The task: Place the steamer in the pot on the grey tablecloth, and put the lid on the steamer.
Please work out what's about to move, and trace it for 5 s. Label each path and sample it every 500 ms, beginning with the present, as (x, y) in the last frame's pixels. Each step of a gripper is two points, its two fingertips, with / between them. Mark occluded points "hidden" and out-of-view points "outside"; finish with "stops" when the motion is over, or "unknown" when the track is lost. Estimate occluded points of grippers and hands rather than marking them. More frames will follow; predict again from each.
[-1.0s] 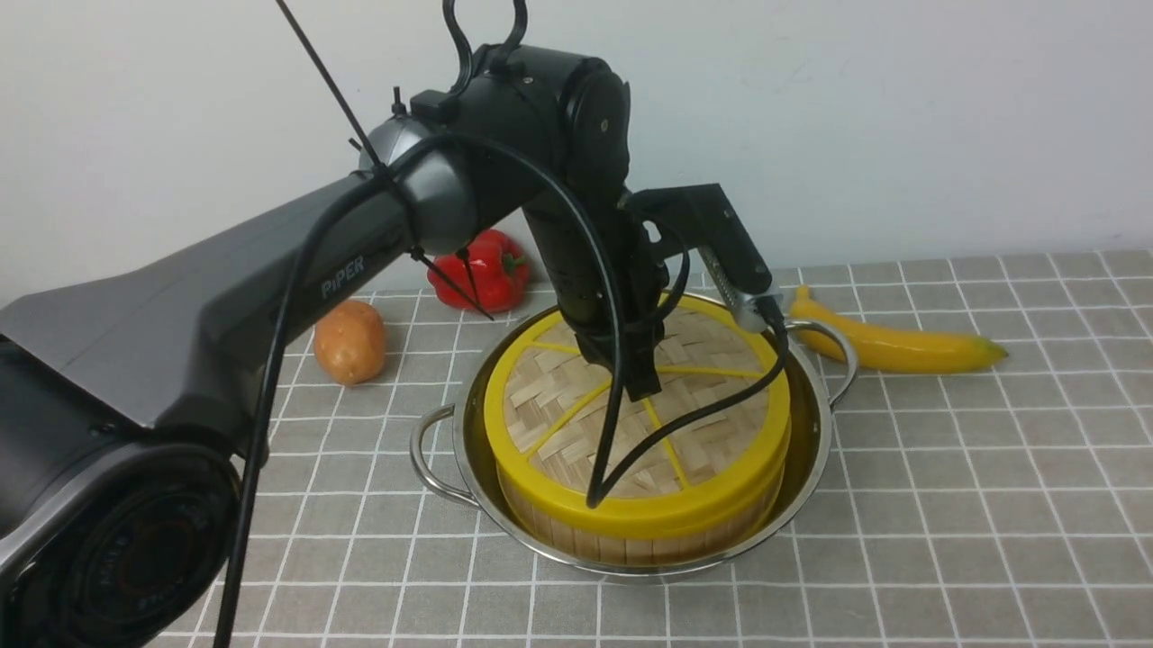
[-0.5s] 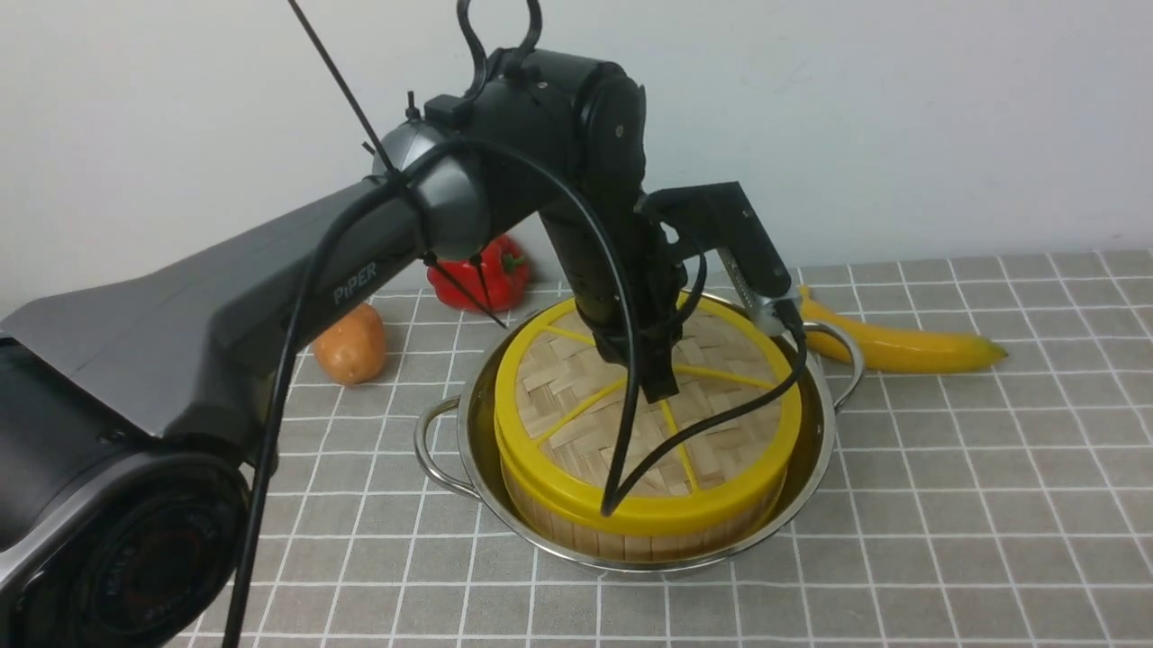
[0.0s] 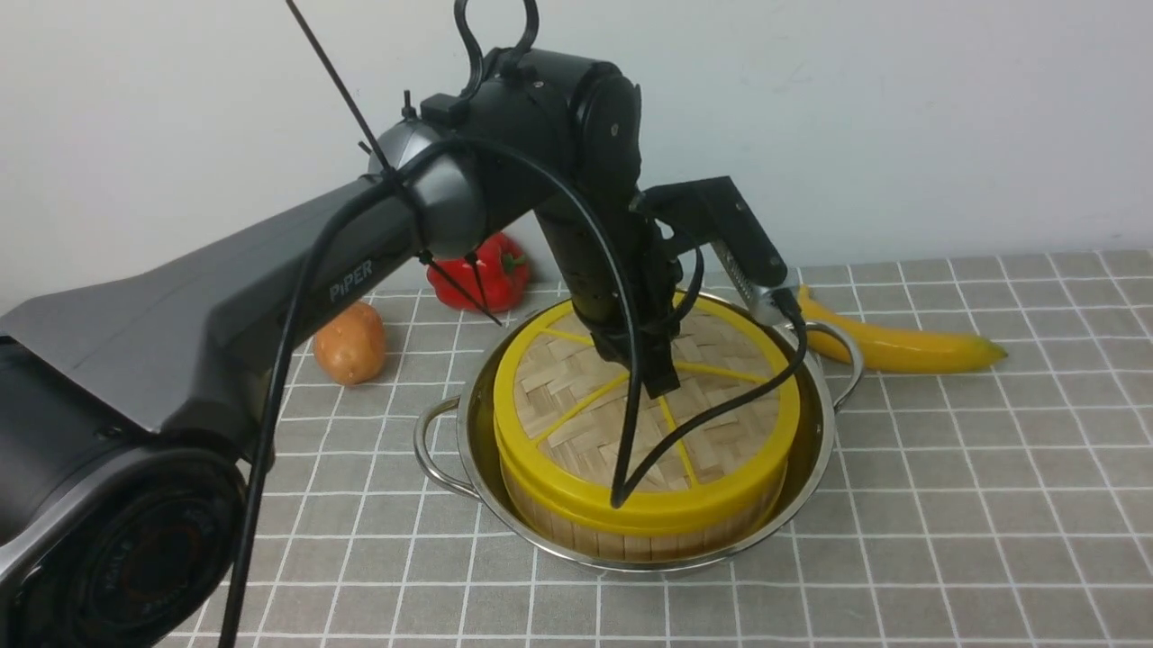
robot's left gripper: (640, 351)/(646, 364) (634, 350)/(640, 363) (605, 293)/(631, 349) (599, 255)/(631, 308) (624, 231)/(631, 242) (667, 232)/(669, 234) (665, 234)/(667, 236) (660, 232)/(663, 235) (605, 91)/(611, 97) (569, 67)/(576, 76) outside

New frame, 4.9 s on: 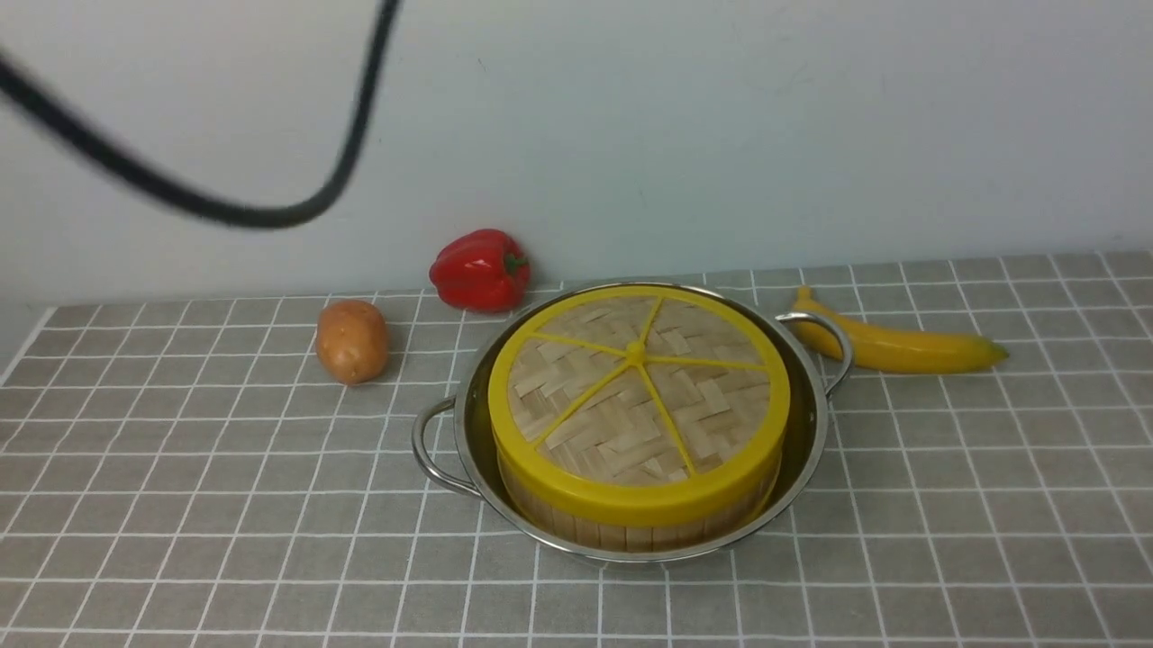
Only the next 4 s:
robot's left gripper: outside (83, 417)/(109, 419) (35, 618)/(68, 619) outside outside outside stops

